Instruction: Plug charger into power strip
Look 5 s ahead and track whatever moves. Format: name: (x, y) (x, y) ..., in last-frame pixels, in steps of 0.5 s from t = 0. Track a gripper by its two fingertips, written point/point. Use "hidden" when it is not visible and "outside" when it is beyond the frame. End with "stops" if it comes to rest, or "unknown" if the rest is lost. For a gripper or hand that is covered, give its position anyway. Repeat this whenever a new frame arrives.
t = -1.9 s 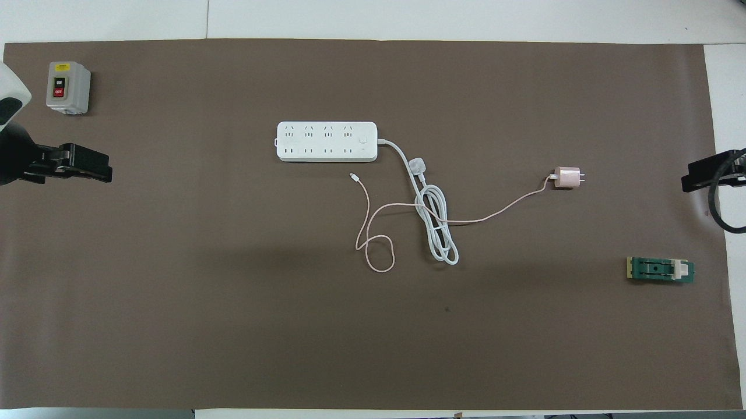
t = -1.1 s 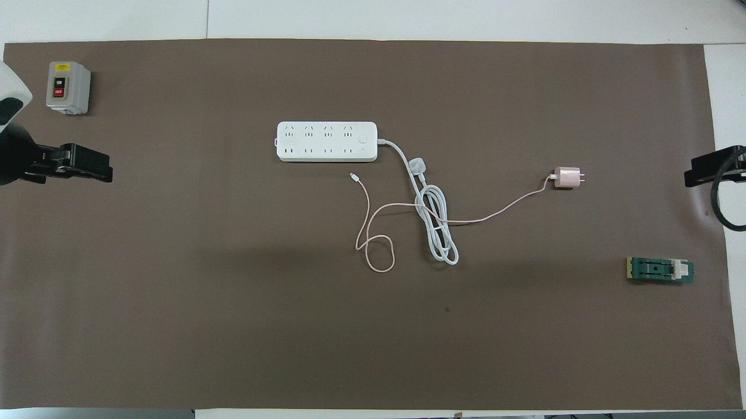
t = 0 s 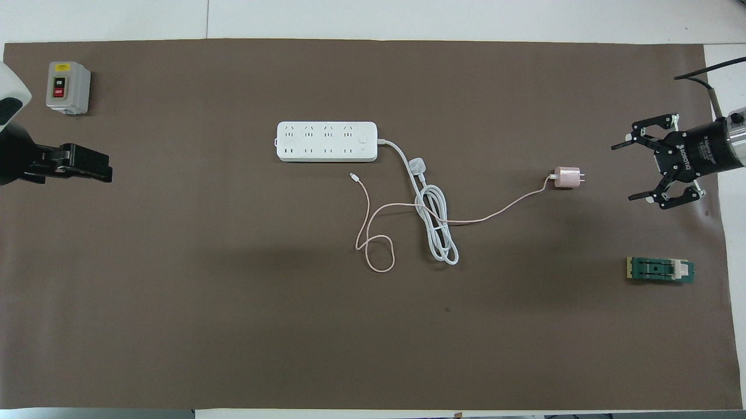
pink charger with cable: (568, 177) (568, 177) (568, 177) (567, 175) (567, 175) (558, 161) (482, 129) (403, 128) (355, 134) (331, 138) (322, 139)
robot's left gripper: (105, 174)/(41, 176) (104, 174)/(40, 176) (90, 168)/(24, 173) (139, 170)/(88, 178) (208, 136)/(191, 154) (260, 108)/(265, 127) (294, 143)/(303, 157) (299, 155)/(305, 166) (297, 149)/(304, 160) (308, 149)/(315, 161) (319, 151)/(326, 163)
robot's right gripper: (625, 195)/(612, 150) (587, 196)/(580, 156) (576, 196)/(570, 157) (573, 194)/(567, 160) (568, 184)/(566, 164) (557, 165)/(555, 145) (489, 142)/(486, 119) (398, 144)/(397, 120) (356, 148)/(356, 124) (337, 147)/(338, 124) (327, 153)/(326, 130)

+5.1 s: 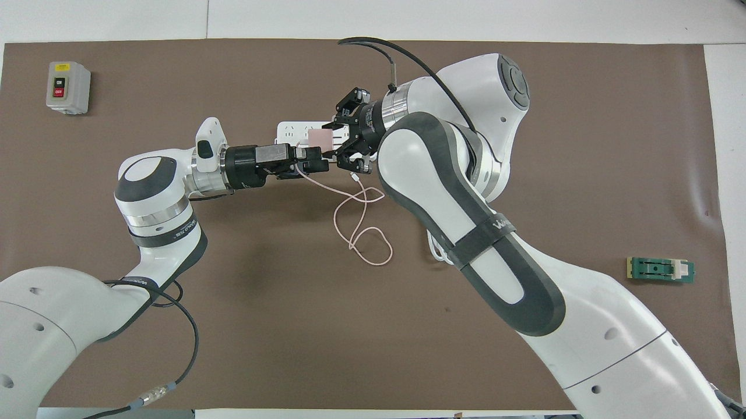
pink charger with cable: (321, 140) (322, 140) (323, 140) (323, 140) (323, 139) (309, 135) (263, 123) (148, 154) (98, 173) (69, 173) (79, 155)
robot's left gripper: (319, 151)/(326, 163) (312, 146)/(319, 157) (311, 136)/(318, 148) (315, 137)/(321, 147) (322, 139)/(324, 143) (305, 132)/(305, 134) (238, 122)/(235, 125) (142, 158)/(134, 161) (78, 182)/(67, 183) (34, 172)/(20, 175) (80, 148)/(64, 156)
robot's right gripper: (327, 153)/(327, 129) (328, 152)/(328, 129) (329, 152)/(329, 128) (330, 151)/(329, 128) (331, 151)/(331, 128) (336, 154)/(340, 110) (394, 122)/(400, 72) (490, 130)/(488, 76) (565, 148)/(539, 99) (648, 137)/(594, 115) (715, 136)/(652, 136)

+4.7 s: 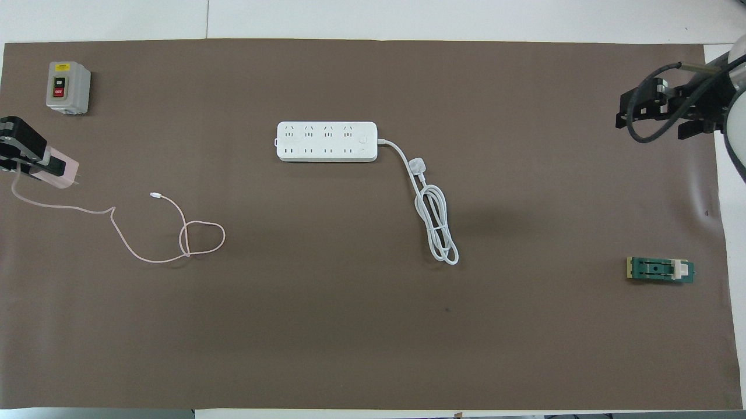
pink charger with cable: (57, 166) (100, 144) (200, 125) (259, 133) (279, 136) (282, 138) stops
robot's left gripper: (62, 169)/(45, 173) (121, 133)/(105, 143) (216, 115)/(206, 129) (261, 127)/(258, 141) (281, 128)/(280, 141) (283, 133)/(282, 146) stops
robot's right gripper: (686, 130)/(626, 122) (734, 158)/(669, 161) (738, 180)/(674, 182) stops

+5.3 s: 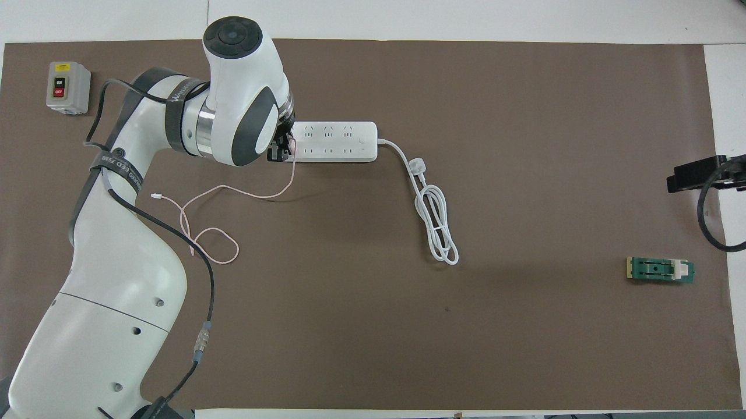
robot's left gripper: (287, 138)/(286, 151) (287, 138)/(287, 151) (288, 138)/(287, 151) (287, 138)/(287, 151) (288, 140)/(288, 153) (289, 140)/(289, 153) (289, 139)/(289, 152) (289, 139)/(289, 153) (287, 137)/(287, 151) (252, 95)/(250, 140) (177, 93)/(150, 136)

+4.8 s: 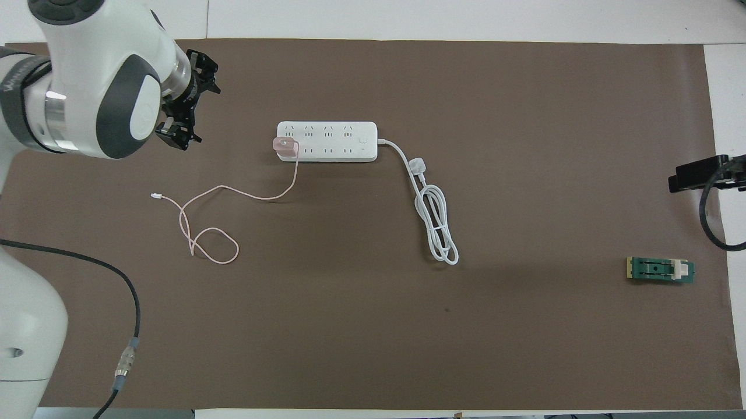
robot's left gripper: (216, 92)/(201, 137) (121, 107)/(77, 142) (34, 154)/outside (30, 162)/outside (65, 159)/(5, 183) (57, 182)/outside (52, 185)/outside (21, 184)/outside (29, 188)/outside (67, 196)/(3, 199) (58, 199)/outside

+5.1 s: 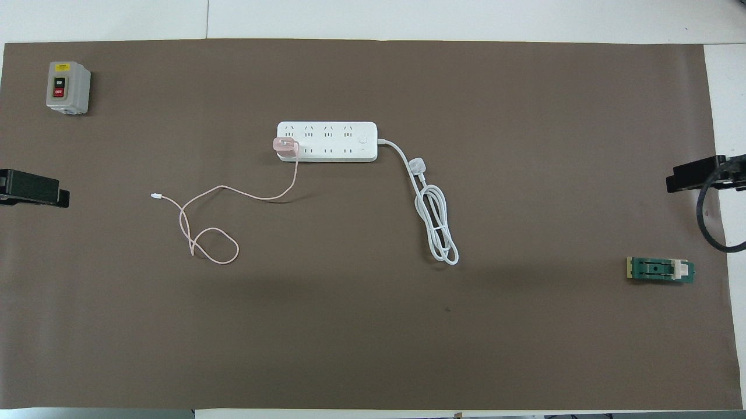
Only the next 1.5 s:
robot's left gripper: (56, 200)/outside (56, 200)/outside (72, 206)/(5, 208) (80, 199)/(12, 201)

